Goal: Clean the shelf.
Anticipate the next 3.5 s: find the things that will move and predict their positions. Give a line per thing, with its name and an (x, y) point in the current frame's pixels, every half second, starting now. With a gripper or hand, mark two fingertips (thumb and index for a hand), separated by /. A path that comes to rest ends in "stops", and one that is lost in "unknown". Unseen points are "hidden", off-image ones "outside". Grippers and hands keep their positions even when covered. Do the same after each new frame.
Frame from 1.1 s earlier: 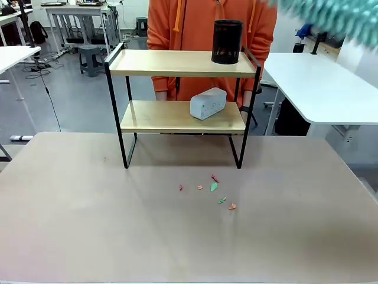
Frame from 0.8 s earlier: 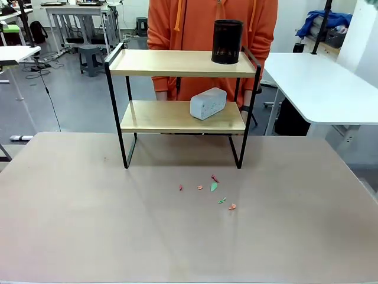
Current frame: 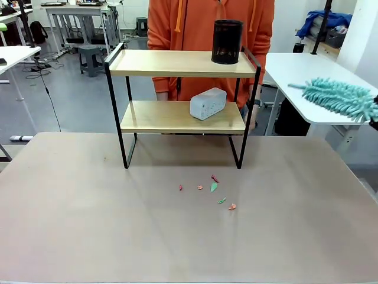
teal microfiber duster: (338, 99) (339, 99) (338, 98) (337, 97) (299, 71) (241, 28) (202, 18) (191, 16)
hand on the left: (168, 120)/(164, 128) (167, 120)/(163, 128) (167, 120)/(163, 128) (167, 120)/(162, 128) (164, 121)/(159, 129) (160, 121)/(156, 129) (150, 122)/(147, 130) outside
hand on the right: (247, 123)/(249, 131) (312, 85)/(308, 103) (310, 80)/(300, 91) (309, 79)/(299, 90) (281, 70)/(273, 80) (239, 54)/(234, 63) (208, 49)/(207, 58) (199, 49)/(200, 57)
robot's left gripper: (3, 26)/(6, 60) (3, 26)/(6, 59) (3, 26)/(6, 59) (3, 26)/(6, 59) (3, 26)/(6, 59) (6, 26)/(9, 60) (56, 83)/(59, 116) (66, 105)/(66, 137)
robot's right gripper: (352, 109)/(353, 103) (354, 108)/(356, 102) (353, 108)/(355, 102) (354, 119)/(362, 92) (352, 119)/(361, 90) (358, 115)/(370, 80) (321, 98)/(337, 58) (272, 131)/(272, 96)

